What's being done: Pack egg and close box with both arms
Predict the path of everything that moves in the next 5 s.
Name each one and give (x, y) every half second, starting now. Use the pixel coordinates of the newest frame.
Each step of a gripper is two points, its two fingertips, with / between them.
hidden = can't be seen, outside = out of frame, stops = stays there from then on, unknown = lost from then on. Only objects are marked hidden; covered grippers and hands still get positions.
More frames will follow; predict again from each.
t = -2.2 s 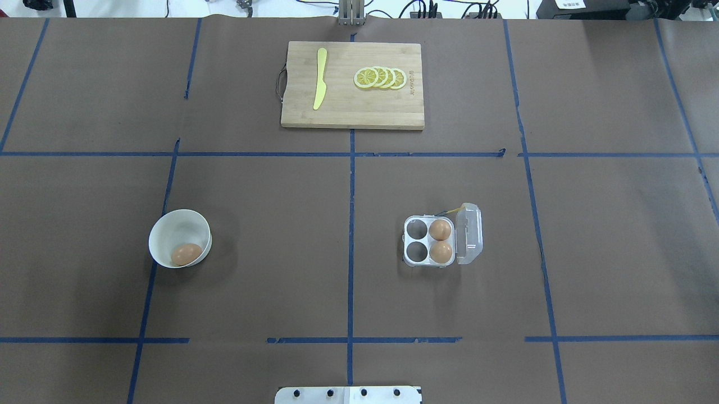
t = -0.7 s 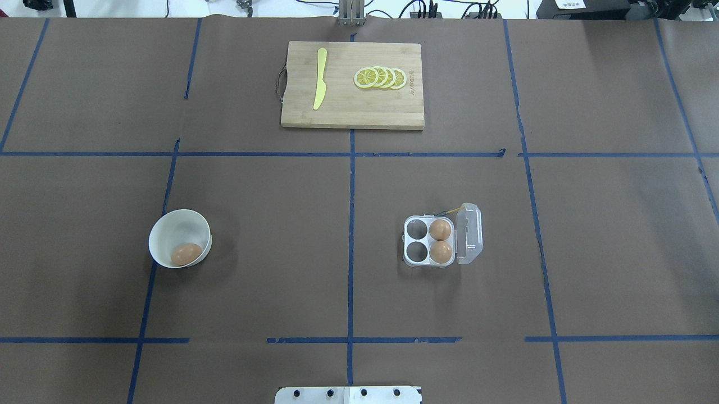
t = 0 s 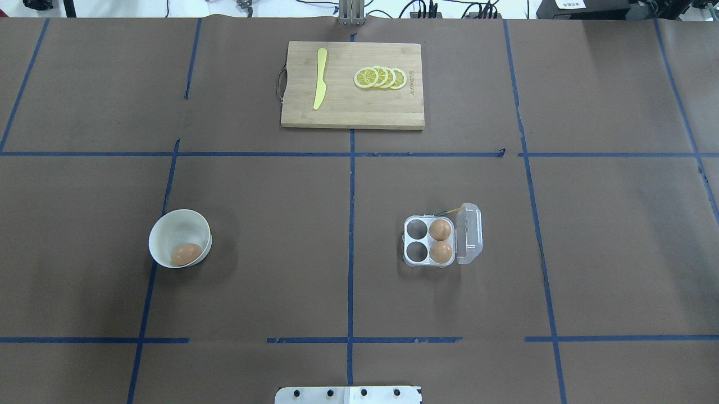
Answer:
robot's left gripper: outside outside (12, 177)/(31, 199) (110, 200)/(126, 226) (160, 229)/(171, 255) (177, 248)/(183, 269) (179, 242)/(185, 264) (180, 236)/(185, 258) stops

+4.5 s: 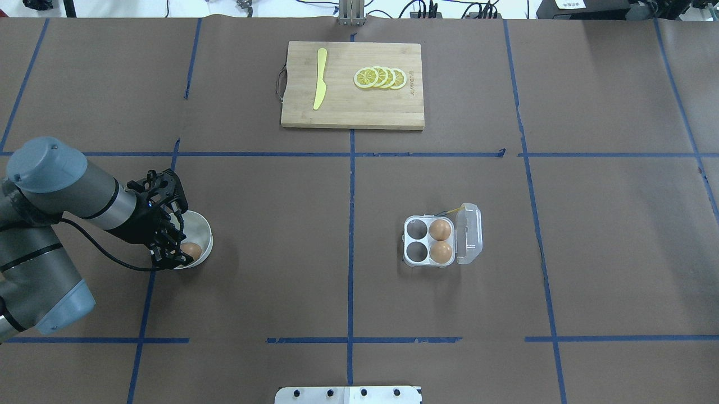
brown egg: (189, 251) (187, 248) (186, 246) (185, 242) (184, 237) (181, 224) (186, 194) (270, 211) (354, 229) (417, 248) (421, 252)
robot's left gripper: (184, 241)/(190, 262) (183, 239)/(189, 261) (182, 238)/(188, 259) (182, 240)/(187, 257) (181, 236)/(186, 253) (178, 221)/(184, 239) (179, 192)/(191, 207) (251, 202)/(267, 210) (349, 231)/(369, 234) (409, 246)/(432, 246) (413, 251)/(436, 251)

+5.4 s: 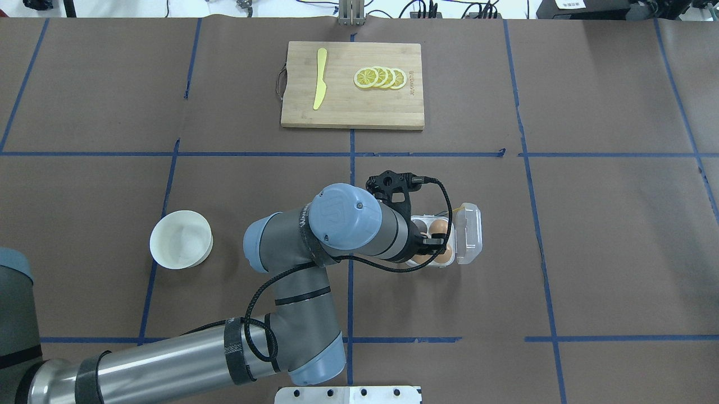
robot's left gripper: (413, 251)/(435, 251) (409, 246)/(435, 246) (406, 243)/(435, 244) (346, 207)/(374, 211) (274, 153)/(300, 160) (245, 133)/(270, 142) (230, 120)/(256, 130) (175, 116)/(201, 128) (67, 105)/(103, 126) outside outside
robot's right gripper: outside outside outside (692, 180)/outside (573, 197)/(611, 204) (457, 203)/(494, 216) (425, 195)/(465, 210) (488, 185)/(528, 201) (632, 178)/(674, 184) outside outside

